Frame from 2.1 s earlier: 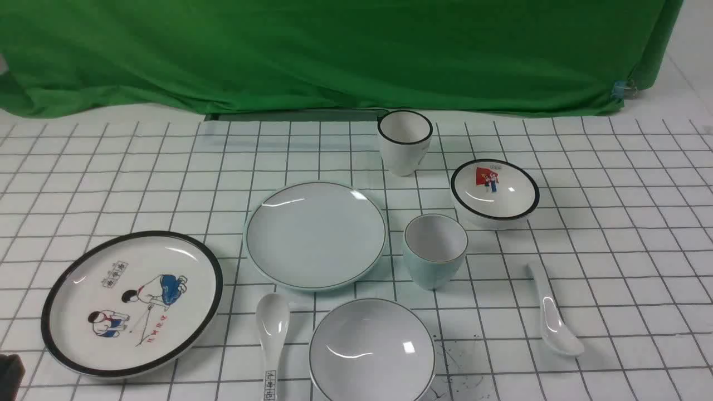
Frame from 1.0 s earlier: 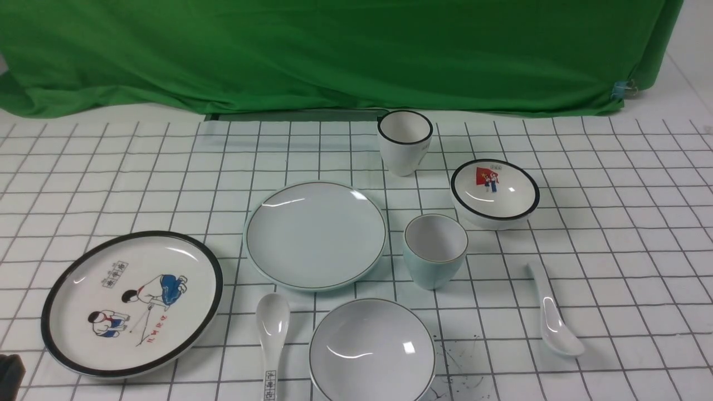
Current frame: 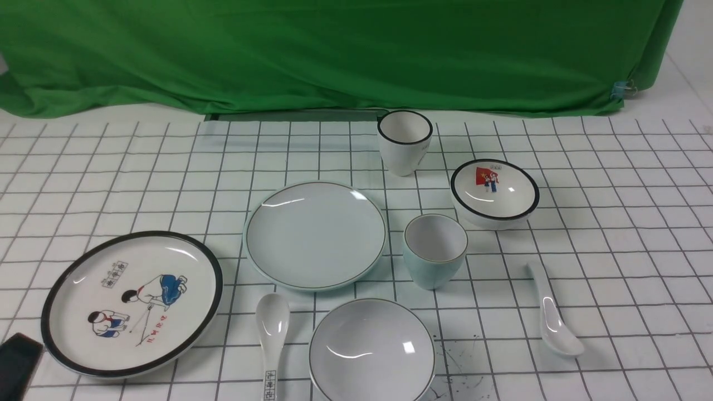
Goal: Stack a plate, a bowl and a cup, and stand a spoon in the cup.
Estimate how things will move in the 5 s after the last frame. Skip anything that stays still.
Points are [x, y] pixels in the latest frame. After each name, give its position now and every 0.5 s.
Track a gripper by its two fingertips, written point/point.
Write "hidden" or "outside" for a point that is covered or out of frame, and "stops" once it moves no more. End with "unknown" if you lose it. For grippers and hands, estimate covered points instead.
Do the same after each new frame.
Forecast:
pale blue bowl: [372, 352] [372, 352] [372, 352] [371, 352] [369, 352] [356, 321] [324, 244] [314, 213] [316, 218] stops
robot's left gripper: [25, 347]/[26, 346] [11, 325]/[11, 324] [7, 279]/[8, 279] [237, 334]/[248, 342] [299, 329]/[342, 349] [328, 337]/[333, 339] [278, 194]/[281, 194] [278, 205]/[280, 206] [274, 201]/[284, 203] [233, 112]/[268, 121] [157, 143]/[157, 143]
robot's right gripper: outside outside outside [654, 321]/[655, 320] [652, 298]/[653, 297] [644, 284]/[645, 282] [643, 282]/[644, 281] [635, 265]/[636, 264] [616, 258]/[617, 257] [569, 197]/[583, 187] [444, 220]/[473, 194]

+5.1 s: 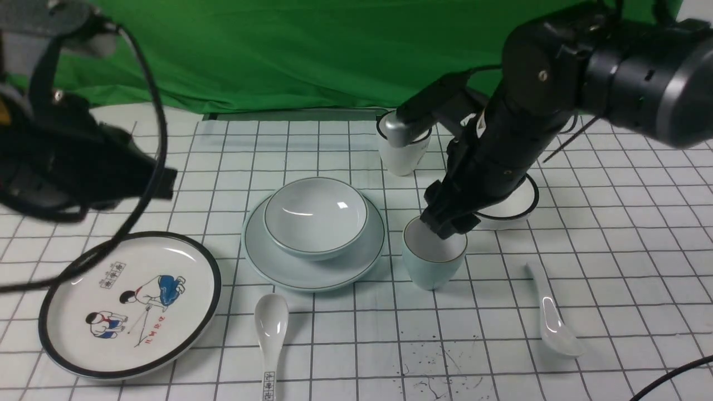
pale blue cup: [435, 251] [401, 219] [368, 187] [337, 169] [322, 199] stops
plain white ceramic spoon: [554, 314] [554, 314] [554, 314] [554, 314] [554, 314] [554, 314] [554, 314] [554, 314] [554, 314] [554, 314] [538, 209]
robot's left gripper: [151, 169]/[151, 169] [141, 215]/[141, 215] [142, 210]/[142, 210] [142, 198]/[142, 198] stops
robot's right gripper: [439, 228]/[467, 202] [430, 239]/[442, 227] [423, 158]/[428, 153] [353, 158]/[358, 155] [338, 179]/[343, 176] [334, 184]/[343, 179] [370, 128]/[391, 115] [521, 158]/[563, 131] [536, 277]/[578, 263] [527, 291]/[546, 285] [507, 184]/[520, 179]

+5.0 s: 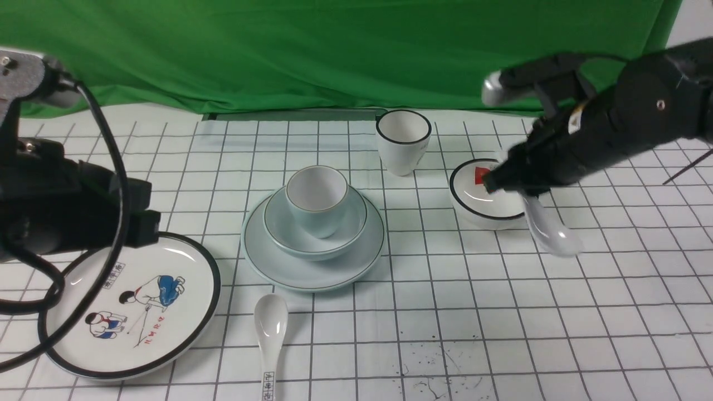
plain white ceramic spoon: [538, 209] [355, 95] [340, 121] [324, 148] [312, 169] stops
robot's left gripper: [142, 192]/[142, 192] [137, 192]/[137, 192] [135, 185]/[135, 185] [134, 182]/[134, 182] [121, 186]/[121, 186] outside outside stops
robot's right gripper: [507, 184]/[520, 179] [326, 63]/[339, 55] [290, 103]/[302, 98] [289, 130]/[305, 124] [304, 86]/[310, 83] outside [648, 63]/[649, 62] [648, 96]/[653, 91] [689, 236]/[690, 235] outside outside

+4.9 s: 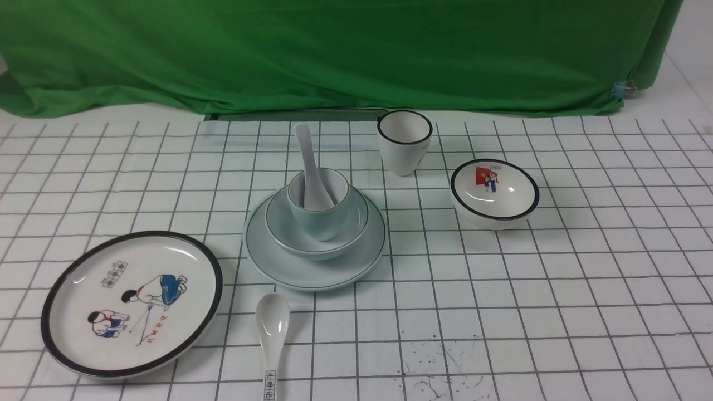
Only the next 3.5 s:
robot's left gripper: outside outside outside outside [15, 363]/[16, 363] stops

